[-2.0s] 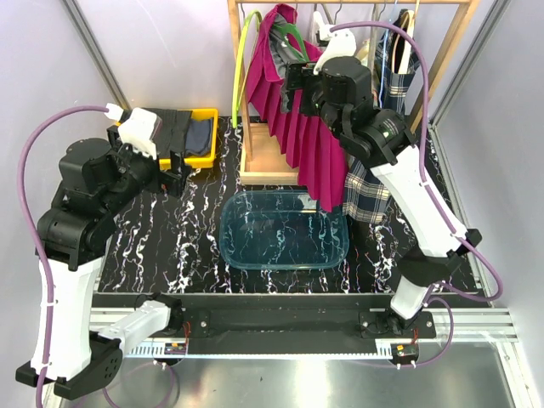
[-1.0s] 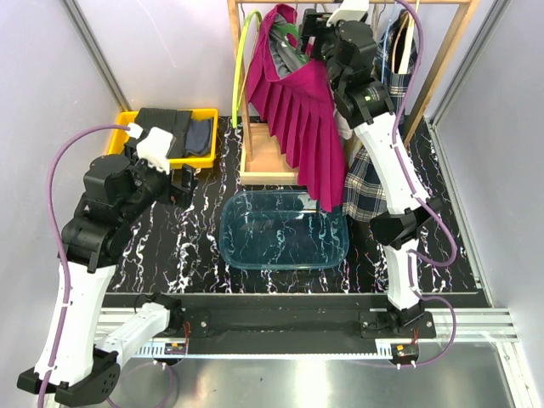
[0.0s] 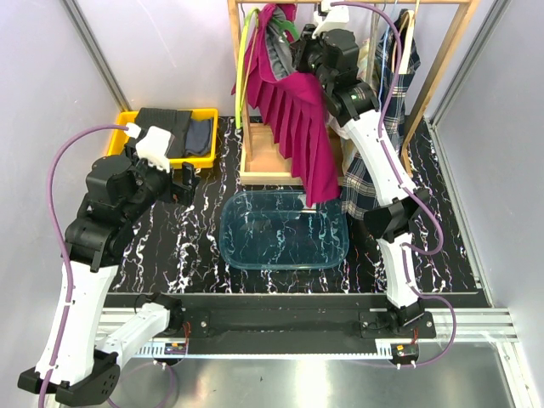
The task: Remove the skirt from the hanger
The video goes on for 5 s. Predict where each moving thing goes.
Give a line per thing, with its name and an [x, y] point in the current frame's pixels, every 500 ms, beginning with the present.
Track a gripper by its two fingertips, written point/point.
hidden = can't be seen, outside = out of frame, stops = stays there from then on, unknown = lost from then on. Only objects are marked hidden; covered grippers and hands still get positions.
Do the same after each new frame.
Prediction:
magenta pleated skirt: [293, 102] [285, 102] [300, 111] [318, 194] [339, 238] [317, 239] [311, 226] [286, 204] [268, 203] [272, 204] [260, 187]
dark green hanger: [291, 41] [289, 38] [297, 51] [306, 152] [334, 183] [322, 183] [320, 177] [322, 158] [382, 94] [365, 93] [340, 86]
robot's left gripper: [164, 164]/[199, 177] [164, 170]/[198, 183] [166, 176]/[200, 188] [178, 163]/[210, 179] [209, 162]/[231, 187] [219, 171]/[236, 200] [235, 184]/[238, 190] [200, 156]/[201, 157] [187, 162]/[188, 163] [232, 155]/[232, 156] [263, 104]/[264, 105]
robot's right gripper: [292, 47]/[297, 47] [295, 43]/[295, 43] [309, 48]/[309, 48] [326, 160]/[326, 160] [340, 183]/[340, 183] [330, 187]/[330, 187] [326, 180]/[326, 180] [326, 164]/[326, 164] [410, 164]/[410, 164] [368, 141]/[368, 141] [341, 100]/[341, 100]

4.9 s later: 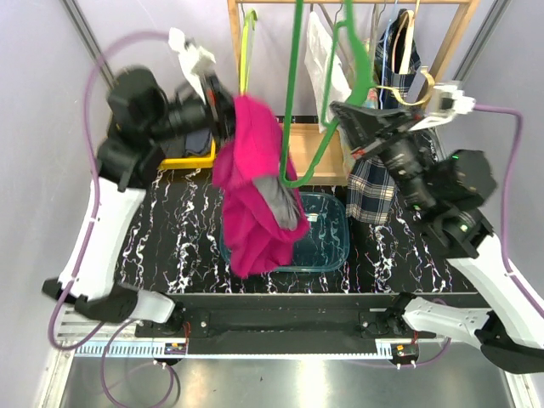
magenta pleated skirt: [258, 189] [272, 174] [280, 213] [287, 223] stops
dark green hanger: [326, 85] [462, 98] [473, 113] [477, 163] [435, 196] [400, 234] [391, 244] stops
white skirt: [332, 75] [332, 75] [332, 75] [332, 75] [332, 75] [332, 75] [332, 75] [332, 75] [330, 73] [321, 66] [323, 62]
light grey hanger: [338, 49] [338, 49] [338, 49] [338, 49] [338, 49] [338, 49] [338, 49] [338, 49] [338, 47] [330, 37] [332, 36]
robot's left gripper: [264, 114]/[264, 115] [265, 117]/[265, 118] [286, 187]/[287, 188] [267, 170]/[284, 196] [237, 142]/[262, 173] [231, 125]/[260, 156] [223, 136]/[251, 167] [217, 149]/[245, 180] [216, 149]/[244, 179] [213, 150]/[242, 180] [211, 152]/[241, 181]
robot's right gripper: [335, 103]/[335, 103] [477, 111]/[477, 111] [478, 128]/[478, 128] [470, 185]/[470, 185] [424, 216]/[427, 217] [400, 181]/[424, 194] [325, 36]/[359, 40] [322, 36]/[354, 36] [319, 42]/[345, 44] [325, 57]/[325, 57] [327, 47]/[327, 47]

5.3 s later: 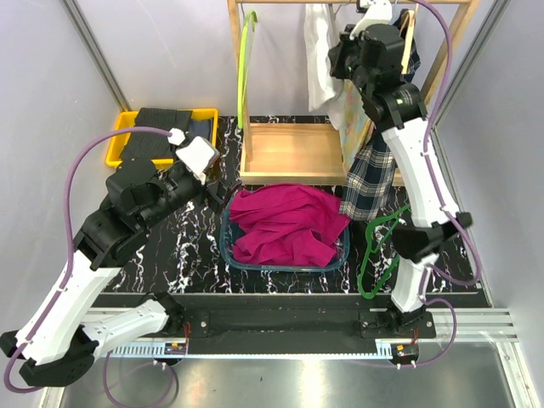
white skirt: [325, 61] [310, 123] [304, 166] [300, 183] [297, 181] [290, 180] [281, 180] [279, 175] [236, 187] [240, 191] [297, 181]
light grey hanger: [334, 36] [316, 91] [320, 139] [320, 159] [318, 158] [313, 157] [309, 157] [334, 160] [406, 165] [450, 172] [440, 186]
robot's left gripper: [211, 152]/[240, 181] [214, 152]/[243, 180] [225, 146]/[253, 170] [241, 137]/[252, 152] [221, 128]/[234, 144] [239, 134]/[242, 147] [239, 142]/[239, 143] [230, 148]/[231, 149] [197, 142]/[198, 144] [244, 133]/[244, 134] [278, 165]/[278, 166]
robot's right gripper: [333, 52]/[333, 52] [329, 119]/[329, 119] [359, 183]/[359, 183] [345, 189]/[345, 189] [346, 190]/[346, 190] [343, 185]/[343, 185] [336, 182]/[336, 182] [348, 185]/[348, 185] [406, 190]/[406, 190] [450, 207]/[450, 207] [430, 196]/[430, 196]

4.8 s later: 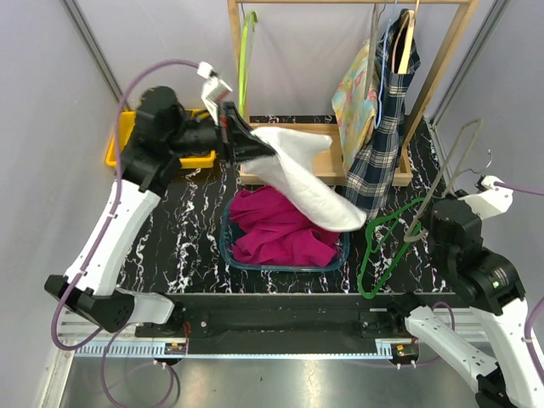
dark green hanger: [391, 244] [392, 245] [392, 247] [393, 248] [393, 248] [393, 248] [393, 248] [393, 248] [393, 248] [393, 254] [394, 261]
white skirt: [299, 174] [292, 195] [285, 216] [279, 233] stops
light grey hanger: [446, 181] [426, 196] [407, 211] [390, 224] [390, 224] [390, 224] [390, 224] [390, 224] [390, 224] [391, 231] [392, 241]
navy plaid skirt: [379, 130] [379, 130] [379, 130] [379, 130] [379, 130] [379, 130] [379, 130] [380, 126] [386, 126] [394, 143] [405, 145]
beige wooden hanger: [405, 41] [405, 41] [405, 41] [405, 41] [405, 41] [405, 41] [405, 41] [402, 40] [409, 39] [416, 62] [415, 64]
wooden clothes rack: [340, 94] [340, 94] [340, 94] [340, 94] [340, 94] [340, 94] [340, 94] [340, 94] [340, 94] [350, 103] [354, 106]
floral pastel skirt: [356, 104] [356, 104] [356, 104] [356, 104] [356, 104] [356, 104] [356, 104] [356, 104] [358, 104] [365, 123] [371, 155]
light blue wire hanger: [382, 66] [382, 66] [382, 66] [382, 66] [382, 66] [382, 66] [382, 66] [382, 66] [386, 68] [395, 83] [399, 77]
dark grey hanger: [371, 51] [371, 51] [371, 51] [371, 51] [371, 51] [371, 51] [371, 51] [371, 51] [371, 51] [378, 65] [380, 62]
robot's left gripper: [273, 148]/[274, 149] [268, 203]/[274, 220] [249, 174]/[262, 207] [225, 173]/[242, 211] [222, 178]/[239, 215] stops
robot's right gripper: [435, 201]/[435, 201] [412, 188]/[416, 191] [422, 160]/[432, 168] [414, 42]/[427, 52] [425, 33]/[437, 42] [417, 36]/[428, 45] [409, 29]/[420, 39] [403, 49]/[404, 49] [411, 45]/[413, 46] [424, 90]/[427, 91] [404, 56]/[406, 56]

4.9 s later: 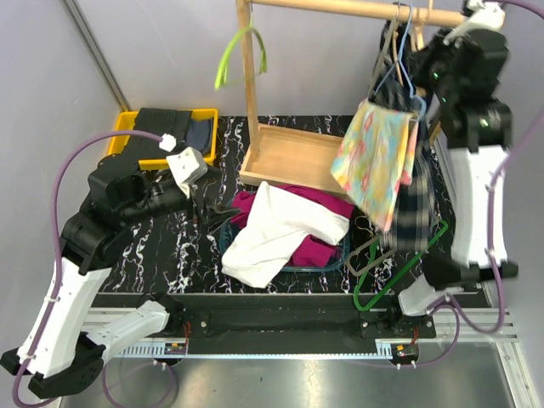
navy plaid skirt: [406, 145] [400, 146] [421, 195] [389, 254] [381, 269] [379, 268] [381, 269] [379, 269] [378, 269] [377, 271] [370, 256]
beige wooden hanger: [414, 64] [422, 66] [429, 118] [446, 120] [443, 209] [413, 215] [404, 213] [406, 210] stops
lime green hanger: [241, 56] [251, 56] stops
floral pastel skirt: [375, 160] [354, 134] [378, 103] [367, 112] [376, 117] [368, 113] [378, 117] [371, 115] stops
light blue wire hanger: [401, 76] [390, 78] [392, 65] [372, 75] [377, 83] [372, 83] [381, 81] [381, 81] [389, 81] [395, 82] [398, 82]
robot's left gripper: [222, 174]/[240, 209] [220, 176]/[238, 211] [219, 168]/[237, 205] [218, 163]/[237, 199] [220, 165]/[237, 202] [216, 168]/[233, 206] [213, 172]/[230, 211] [216, 169]/[233, 206] [215, 168]/[233, 205] [213, 169]/[232, 206] [211, 169]/[230, 205]
robot's right gripper: [414, 58]/[417, 59] [421, 67]/[424, 68] [438, 142]/[441, 142] [536, 235]/[540, 230] [448, 196]/[450, 198] [427, 192]/[440, 203] [396, 182]/[421, 199] [360, 237]/[385, 241] [360, 251]/[386, 263] [351, 275]/[359, 280] [342, 267]/[342, 267]

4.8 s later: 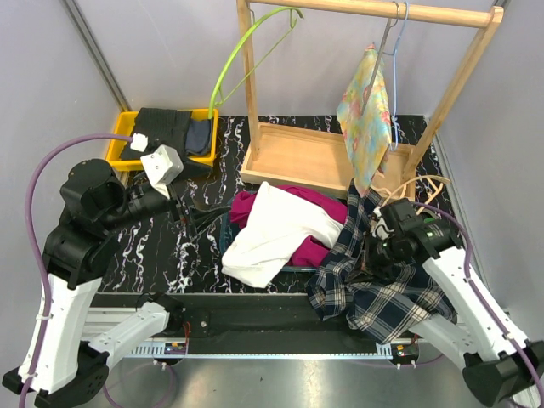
navy plaid skirt: [377, 272] [361, 236] [295, 172] [261, 162] [259, 198] [258, 223] [254, 230] [256, 231] [257, 234] [257, 238] [257, 241]
floral pastel skirt: [366, 119] [371, 115] [366, 122] [368, 123] [372, 119] stops
robot's left gripper: [212, 169]/[231, 204] [211, 169]/[230, 205] [208, 169]/[228, 204] [203, 171]/[225, 207] [203, 172]/[225, 208] [204, 172]/[225, 207] [204, 170]/[225, 205] [202, 170]/[223, 206] [199, 169]/[221, 206] stops
robot's right gripper: [348, 281]/[348, 281] [336, 187]/[336, 187] [307, 53]/[307, 53] [278, 59]/[278, 59] [276, 141]/[276, 141] [302, 215]/[302, 215] [283, 256]/[296, 252] [284, 235]/[316, 229] [244, 201]/[274, 193] [257, 225]/[283, 224] [237, 215]/[267, 209]

